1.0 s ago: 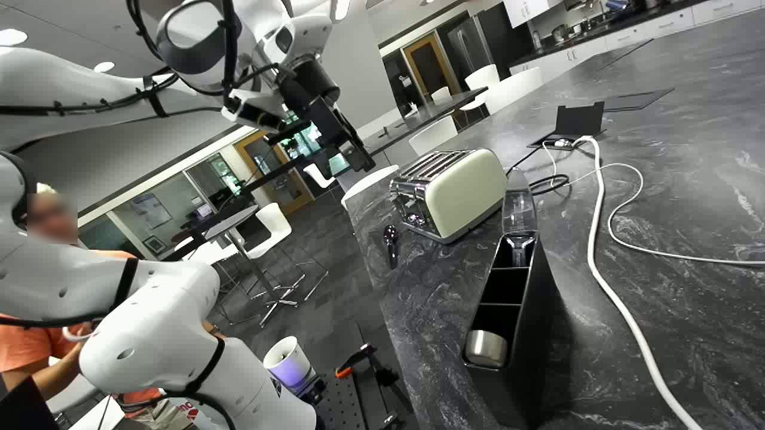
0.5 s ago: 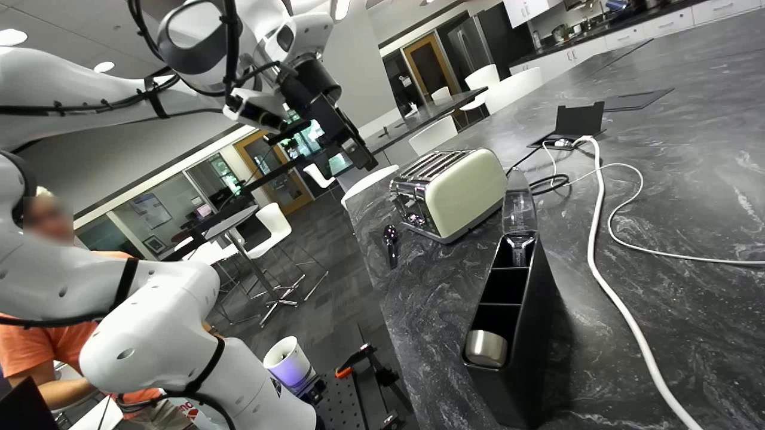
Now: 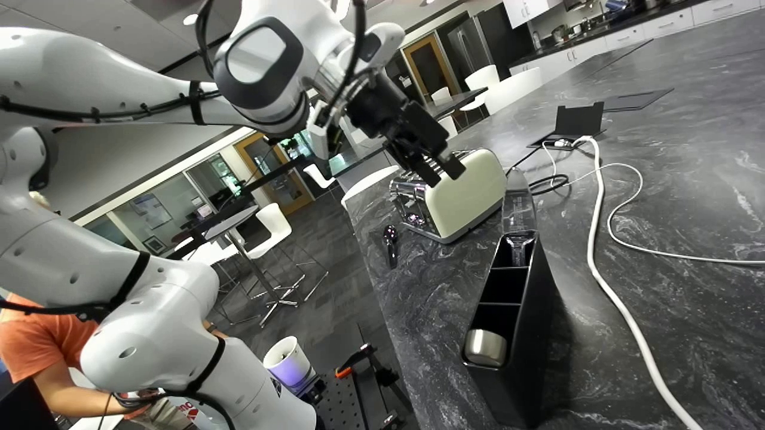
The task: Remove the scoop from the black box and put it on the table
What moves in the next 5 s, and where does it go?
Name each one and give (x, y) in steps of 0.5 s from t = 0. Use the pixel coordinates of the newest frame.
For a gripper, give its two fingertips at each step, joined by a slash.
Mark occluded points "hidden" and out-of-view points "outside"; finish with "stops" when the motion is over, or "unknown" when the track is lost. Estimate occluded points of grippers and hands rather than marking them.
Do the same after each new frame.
gripper: (458, 171)/(436, 180) (501, 224)/(459, 228) (501, 226)/(459, 230) (503, 228)/(468, 236) (518, 232)/(482, 242) (522, 244)/(493, 251) (522, 240)/(501, 247) (524, 243)/(501, 249) (526, 248)/(510, 252) (532, 245)/(514, 251) (536, 250)/(514, 255)

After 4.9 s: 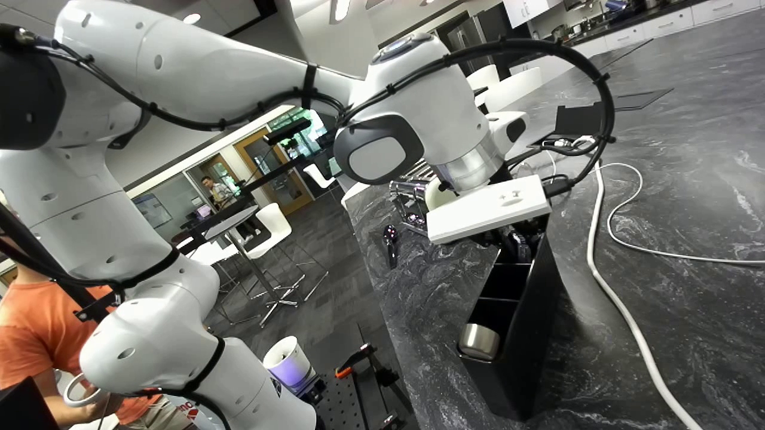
clear plastic scoop: (525, 220) (523, 220) (518, 221) (500, 216) (454, 190) (410, 184) (398, 205) (426, 232) (455, 258) (470, 272) (471, 271)
gripper: (535, 249)/(515, 255) (534, 252)/(515, 257) (532, 250)/(519, 254) (518, 227)/(505, 231) (475, 178)/(464, 185) (402, 179)/(393, 184) (394, 225)/(386, 226) (427, 262)/(419, 262) (458, 277)/(449, 275) (472, 279)/(459, 276) (478, 256)/(444, 251)

